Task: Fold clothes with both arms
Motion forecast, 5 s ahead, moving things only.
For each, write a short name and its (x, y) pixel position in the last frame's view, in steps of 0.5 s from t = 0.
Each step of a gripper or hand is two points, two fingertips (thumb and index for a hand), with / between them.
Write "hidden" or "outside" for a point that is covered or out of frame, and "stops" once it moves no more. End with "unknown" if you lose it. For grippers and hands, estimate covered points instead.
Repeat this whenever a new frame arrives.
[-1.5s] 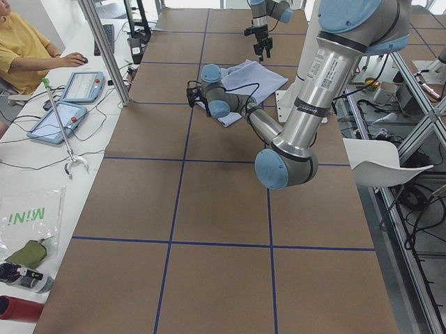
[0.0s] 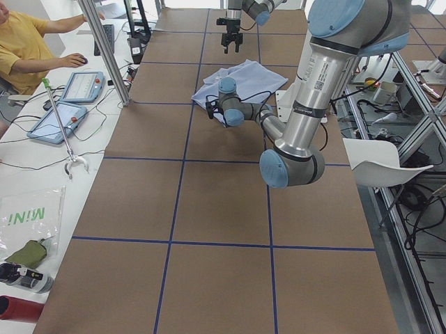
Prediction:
light blue shirt: (240, 89) (237, 91) (233, 92) (224, 99) (211, 108) stops
human hand on the right: (95, 20)/(105, 17) (99, 25)/(108, 22) (103, 29)/(111, 27) stops
robot's left gripper: (227, 126)/(225, 119) (228, 127)/(226, 122) (220, 123)/(219, 123) (185, 127)/(185, 127) (160, 124)/(160, 124) (158, 123)/(158, 117) (168, 126)/(168, 119) stops
robot's right gripper: (226, 54)/(236, 52) (226, 55)/(236, 53) (225, 55)/(236, 53) (223, 53)/(233, 51) (218, 52)/(228, 51) (215, 58)/(225, 59) (221, 76)/(230, 75) (230, 91)/(238, 88) (235, 93)/(242, 89) (237, 93)/(241, 91) (240, 86)/(240, 86)

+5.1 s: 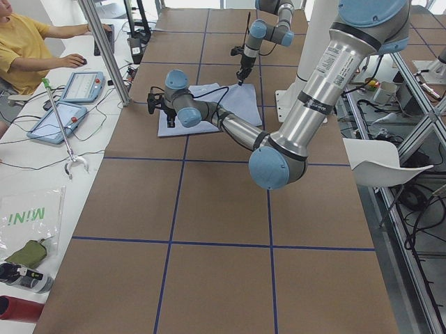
human hand on the right: (104, 31)/(111, 29) (100, 31)/(107, 29) (96, 31)/(102, 29) stops
robot's left gripper: (169, 127)/(169, 121) (170, 127)/(169, 120) (170, 127)/(170, 120) (170, 126)/(170, 120) (170, 126)/(170, 119) (170, 126)/(170, 120) (170, 127)/(170, 120) (170, 127)/(170, 120) (172, 125)/(171, 118) (209, 114)/(207, 106) (250, 114)/(245, 106)
robot's right gripper: (240, 85)/(240, 85) (239, 85)/(239, 85) (239, 86)/(242, 84) (238, 87)/(243, 85) (240, 87)/(245, 85) (242, 89)/(249, 86) (243, 90)/(249, 87) (244, 90)/(247, 89) (246, 89)/(246, 89) (251, 88)/(251, 88) (255, 88)/(255, 88)

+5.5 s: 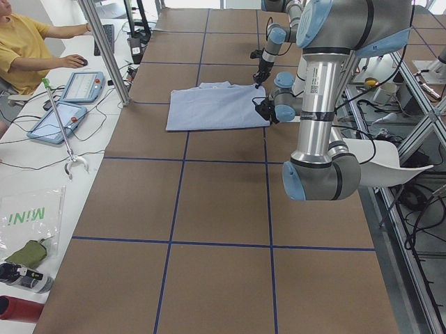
light blue shirt: (217, 107) (217, 107) (217, 107) (217, 107) (214, 106) (209, 106) (203, 106) (196, 106) (189, 105) (184, 105) (181, 105)
robot's left gripper: (271, 123)/(264, 117) (273, 125)/(267, 120) (272, 126)/(267, 121) (268, 123)/(268, 123) (265, 110)/(265, 110) (242, 96)/(242, 96) (220, 95)/(220, 95) (198, 99)/(198, 99) (179, 107)/(179, 107) (168, 110)/(168, 110) (157, 114)/(157, 114)
robot's right gripper: (257, 88)/(257, 88) (257, 88)/(258, 88) (257, 88)/(257, 88) (257, 88)/(257, 88) (256, 83)/(256, 83) (242, 70)/(243, 71) (220, 65)/(221, 65) (198, 67)/(199, 67) (181, 76)/(181, 76) (171, 80)/(172, 80) (167, 84)/(168, 84)

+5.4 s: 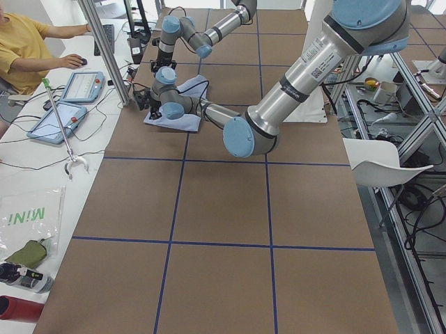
human hand on the left: (77, 57)/(85, 61) (69, 61)/(74, 66) (61, 65)/(64, 70) (53, 68)/(54, 74) (54, 70)/(55, 76) (54, 72)/(56, 78) (47, 67)/(49, 73) (40, 64)/(42, 69) (38, 72)/(40, 78) (38, 75)/(40, 82) (41, 73)/(41, 82)
human hand on the right: (96, 31)/(102, 29) (86, 36)/(91, 35) (77, 41)/(81, 42) (68, 46)/(72, 48) (69, 48)/(73, 50) (70, 49)/(74, 52) (57, 48)/(61, 51) (44, 50)/(49, 53) (46, 61)/(51, 64) (48, 66)/(51, 68) (49, 64)/(51, 68)
robot's left gripper: (151, 118)/(147, 110) (153, 125)/(152, 115) (150, 148)/(154, 137) (138, 180)/(146, 169) (140, 216)/(155, 196) (147, 220)/(161, 198) (152, 217)/(166, 195) (154, 212)/(168, 191) (160, 214)/(173, 192) stops
robot's right gripper: (157, 78)/(166, 78) (161, 67)/(174, 65) (178, 44)/(186, 39) (193, 22)/(195, 17) (207, 9)/(207, 3) (211, 6)/(212, 0) (213, 7)/(214, 2) stops

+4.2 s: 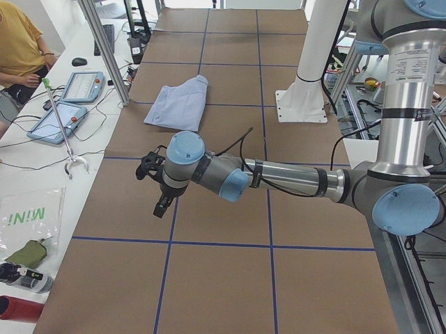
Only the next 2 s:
human hand on the left: (37, 76)/(40, 82) (40, 74)/(41, 82) (43, 74)/(43, 83) (48, 76)/(48, 85) (48, 76)/(48, 84)

